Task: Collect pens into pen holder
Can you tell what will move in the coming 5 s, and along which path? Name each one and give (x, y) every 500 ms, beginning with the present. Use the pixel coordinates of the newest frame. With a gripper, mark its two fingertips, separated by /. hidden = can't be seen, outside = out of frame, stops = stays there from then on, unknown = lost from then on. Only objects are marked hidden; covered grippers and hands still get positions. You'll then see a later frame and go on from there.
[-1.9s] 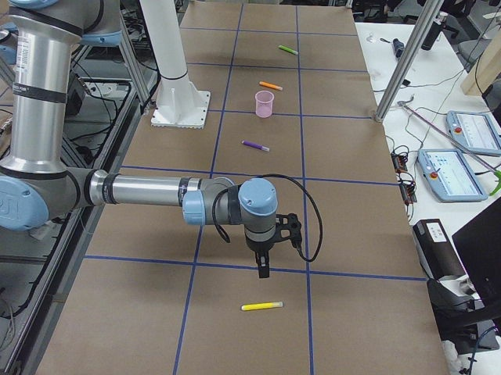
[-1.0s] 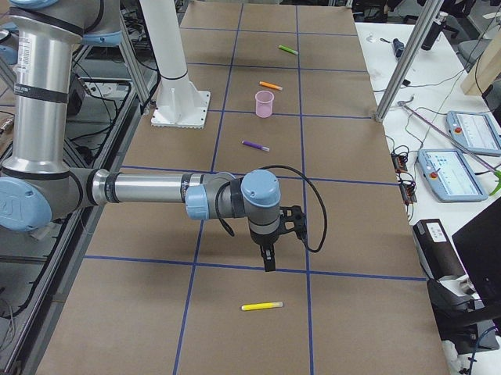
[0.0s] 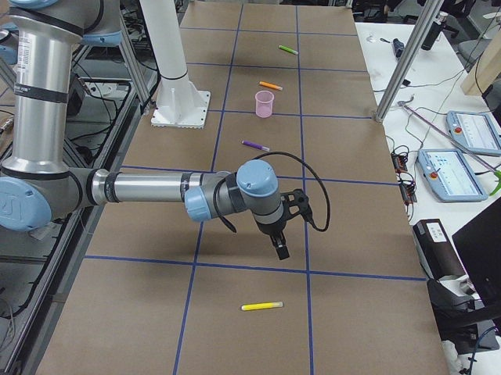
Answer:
yellow pen: (261, 306) (261, 306) (261, 306) (261, 306) (261, 306) (261, 306) (261, 306) (266, 302) (291, 263) (307, 193) (303, 135)
robot's right gripper: (275, 229)/(284, 255) (264, 270)/(271, 298) (265, 285)/(268, 312) (271, 286)/(275, 309) (266, 293)/(269, 311) (263, 299)/(264, 313) (262, 301)/(263, 313) (264, 302)/(265, 307) (294, 263)/(296, 267) (308, 182)/(310, 186) (306, 125)/(308, 129)

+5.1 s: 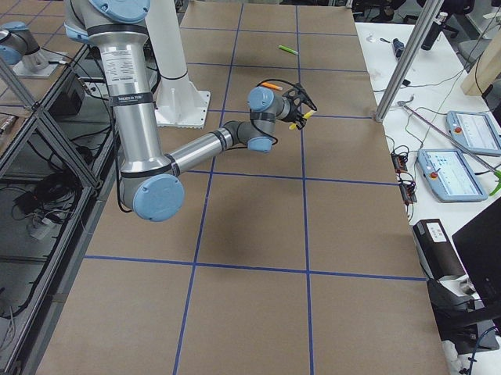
yellow pen: (302, 120) (287, 90) (279, 86) (273, 89) (268, 97) (265, 102) hidden (265, 102) stops
robot's left gripper: outside outside outside outside outside (289, 5)/(281, 10) (295, 23)/(287, 28) (297, 39)/(291, 44) (296, 50)/(289, 56) (294, 54)/(290, 57) (294, 56)/(292, 57)
robot's right gripper: (303, 118)/(305, 121) (286, 91)/(288, 94) (278, 85)/(279, 87) (274, 85)/(276, 90) (272, 79)/(278, 92) (289, 93)/(293, 107) (309, 112)/(313, 129) (311, 144)/(319, 162) (310, 151)/(319, 169) stops

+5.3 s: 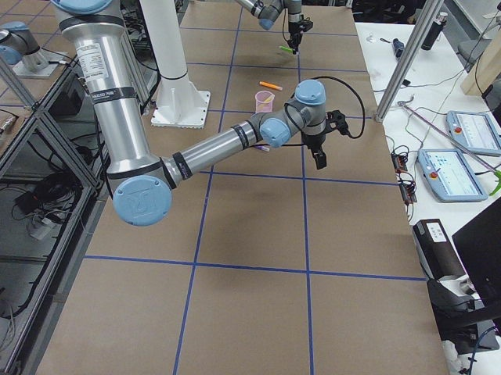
green pen: (289, 50) (294, 49) (293, 51) (283, 60) (272, 69) hidden hidden hidden hidden hidden hidden
robot's left gripper: (296, 54)/(294, 55) (305, 51)/(303, 52) (301, 53)/(299, 53) (282, 72)/(279, 72) (277, 79)/(273, 79) (281, 79)/(270, 79) (289, 74)/(279, 77) (284, 56)/(275, 62) (285, 35)/(278, 42) (286, 26)/(279, 33) (286, 25)/(279, 33)
robot's right gripper: (311, 149)/(320, 168) (311, 150)/(320, 169) (311, 149)/(320, 168) (311, 148)/(320, 167) (311, 149)/(320, 167) (312, 147)/(320, 166) (310, 138)/(316, 157) (298, 127)/(302, 146) (283, 123)/(283, 139) (270, 129)/(266, 143) (268, 136)/(264, 146)

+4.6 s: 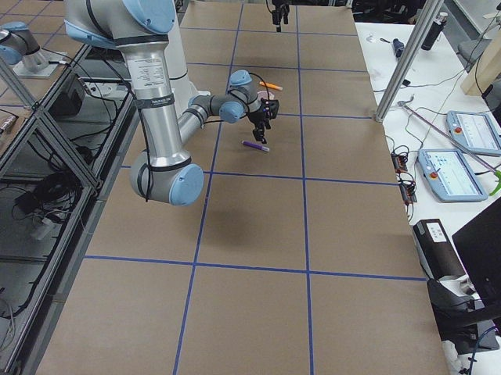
purple pen: (255, 145) (255, 145) (255, 145) (255, 145) (255, 145) (258, 143) (269, 130) (282, 107) (278, 91) (276, 87) (274, 83)
robot's right gripper: (269, 130)/(265, 144) (268, 136)/(264, 147) (267, 144)/(265, 150) (266, 145)/(263, 151) (263, 145)/(260, 150) (262, 145)/(261, 148) (274, 134)/(273, 137) (286, 105)/(286, 108) (283, 89)/(283, 92) (278, 80)/(279, 82) (277, 80)/(278, 83)

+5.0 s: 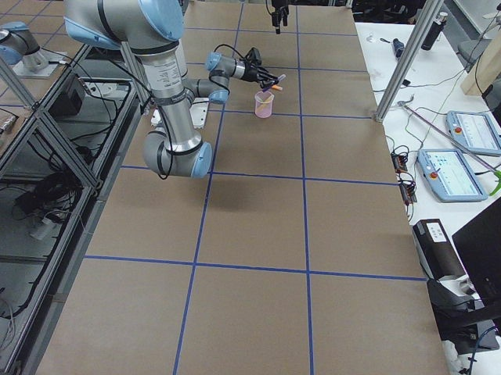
purple pen: (274, 83) (269, 90) (263, 98) (261, 102) hidden hidden hidden hidden hidden hidden hidden
orange pen: (271, 86) (271, 86) (271, 86) (271, 86) hidden hidden hidden (271, 86) (273, 82) (275, 78) (276, 76)
robot's left gripper: (285, 28)/(278, 35) (285, 28)/(278, 35) (285, 29)/(279, 36) (286, 36)/(280, 43) (284, 57)/(279, 64) (283, 71)/(278, 79) (278, 79)/(274, 87) (279, 86)/(276, 92) (280, 90)/(279, 92) (284, 84)/(283, 85) (288, 75)/(287, 76)
robot's right gripper: (278, 80)/(278, 83) (274, 71)/(276, 80) (272, 58)/(277, 73) (290, 70)/(295, 85) (307, 96)/(310, 112) (312, 123)/(317, 139) (312, 128)/(318, 144) stops

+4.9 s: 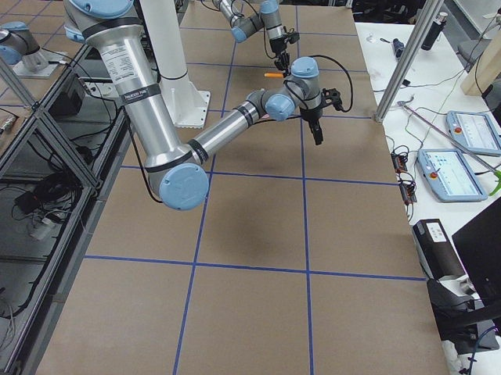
orange pen: (276, 75) (274, 78) (272, 80) hidden hidden hidden hidden (265, 102) stops
robot's left gripper: (287, 77)/(286, 78) (286, 72)/(284, 73) (280, 79)/(278, 79) (280, 81)/(278, 81) (283, 81)/(275, 82) (286, 78)/(274, 80) (291, 62)/(281, 66) (291, 31)/(282, 37) (293, 4)/(284, 11) outside/(274, 3) outside
robot's right gripper: (312, 128)/(318, 144) (312, 127)/(319, 143) (313, 127)/(319, 143) (313, 127)/(319, 143) (313, 127)/(319, 143) (312, 128)/(319, 145) (314, 142)/(321, 160) (312, 173)/(320, 192) (296, 211)/(305, 234) (278, 227)/(284, 254) (270, 239)/(274, 267)

